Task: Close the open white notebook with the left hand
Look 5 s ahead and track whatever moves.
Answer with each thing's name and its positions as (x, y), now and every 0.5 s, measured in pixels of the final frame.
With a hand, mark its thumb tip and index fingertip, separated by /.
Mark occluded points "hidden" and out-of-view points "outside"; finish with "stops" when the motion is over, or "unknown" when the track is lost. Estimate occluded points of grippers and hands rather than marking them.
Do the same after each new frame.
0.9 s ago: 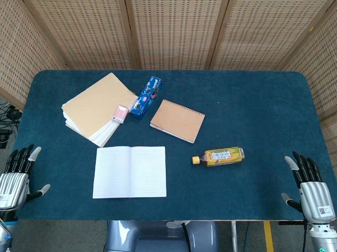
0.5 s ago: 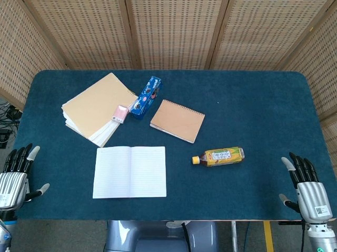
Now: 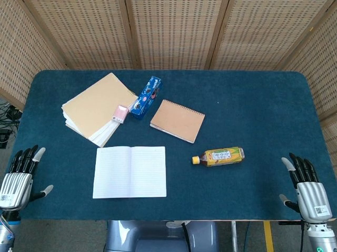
white notebook with yellow-striped cover: (130, 172) (130, 172) (130, 172) (130, 172) (130, 172) (130, 172) (130, 167) (132, 163) (142, 161) (147, 165) (147, 166)
left robot hand: (52, 186)/(44, 149) (70, 194)/(71, 159) (94, 198)/(102, 167) (106, 200)/(117, 171) (108, 200)/(118, 171) (108, 198)/(117, 170) (107, 190)/(117, 167) (110, 184)/(121, 162) (118, 179)/(130, 159) (125, 179)/(138, 159) (98, 183)/(106, 153)
right robot hand: (281, 195)/(282, 158) (281, 195)/(284, 158) (282, 195)/(286, 157) stops

